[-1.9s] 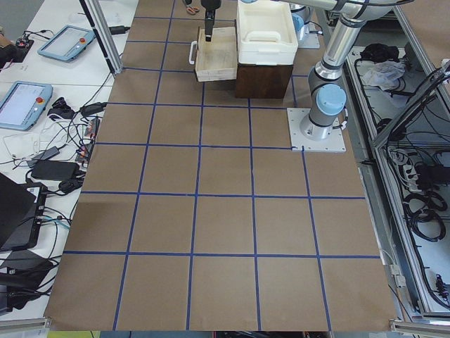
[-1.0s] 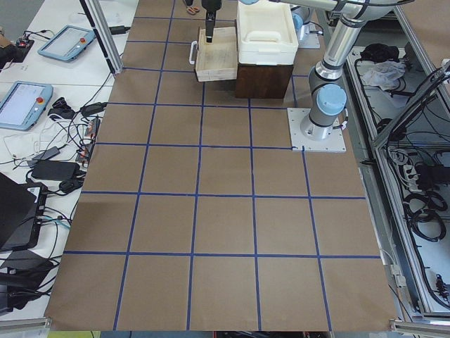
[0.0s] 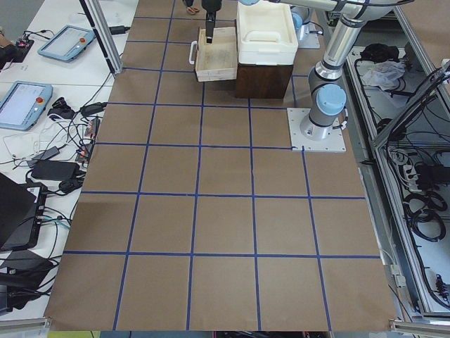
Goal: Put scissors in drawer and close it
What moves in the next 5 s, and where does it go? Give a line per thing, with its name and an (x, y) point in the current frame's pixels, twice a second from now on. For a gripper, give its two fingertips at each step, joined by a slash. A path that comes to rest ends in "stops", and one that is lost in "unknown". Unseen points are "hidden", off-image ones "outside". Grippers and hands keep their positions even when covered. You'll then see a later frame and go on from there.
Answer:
orange-handled scissors: (190, 7) (190, 7) (190, 7) (190, 7) (190, 7) hidden hidden hidden (212, 30) (213, 35) (215, 45)
robot's right gripper: outside outside outside/(184, 1) (193, 1)/(187, 2) outside outside outside (201, 7)/(196, 7) (210, 25)/(204, 25) (216, 37)/(210, 37) (218, 48)/(212, 48)

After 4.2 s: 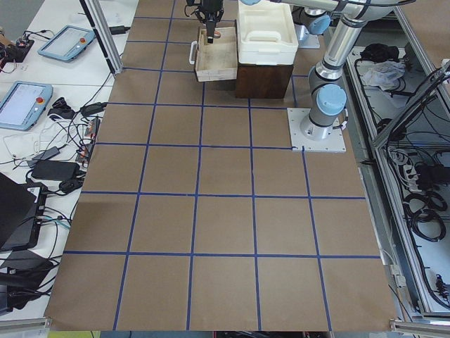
orange-handled scissors: (212, 30) (214, 40) (215, 49) (216, 55) stops
robot's left gripper: (210, 44)/(212, 29) (210, 44)/(212, 29) (210, 44)/(212, 29) (211, 44)/(213, 30) (211, 44)/(213, 30) (210, 48)/(213, 33) (201, 48)/(204, 33) (181, 50)/(183, 36) (171, 59)/(173, 46) (169, 64)/(172, 52) (174, 68)/(178, 56)
robot's right gripper: (213, 29)/(208, 29) (218, 44)/(212, 44) (218, 50)/(213, 51) (221, 48)/(208, 48) (214, 33)/(200, 25) (197, 2)/outside outside outside outside stops

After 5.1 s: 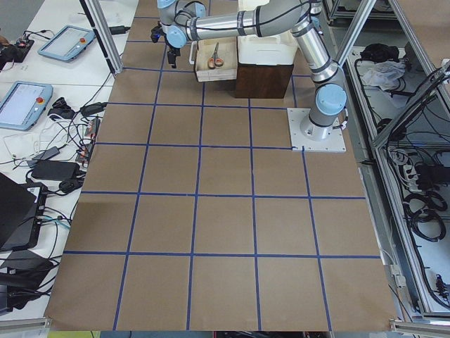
orange-handled scissors: (215, 57) (215, 57) (215, 57) (215, 57) (217, 57) (220, 56) (224, 57) (228, 57) (230, 57) stops
wooden drawer with white handle: (216, 54) (216, 54) (216, 54) (216, 54) (218, 54) (221, 54) (226, 54) (230, 54) (232, 54) stops
robot's left gripper: (174, 68)/(178, 57) (177, 68)/(181, 57) (183, 68)/(186, 56) (185, 66)/(188, 54) (187, 65)/(190, 53) (189, 64)/(193, 52) (194, 64)/(198, 52) (198, 64)/(201, 52) (202, 64)/(205, 52) (205, 64)/(208, 51) (209, 64)/(212, 52)

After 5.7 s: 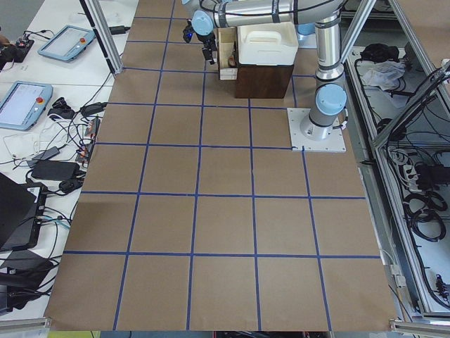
wooden drawer with white handle: (238, 54) (241, 54) (244, 54) (247, 54) (250, 54) (252, 54) stops
robot's left gripper: (213, 64)/(216, 52) (216, 65)/(218, 53) (220, 64)/(222, 52) (224, 65)/(225, 54) (228, 66)/(228, 54) (231, 65)/(231, 54) (234, 65)/(233, 53) (235, 64)/(235, 53) (234, 63)/(233, 52) (222, 57)/(223, 45) (211, 56)/(210, 42)

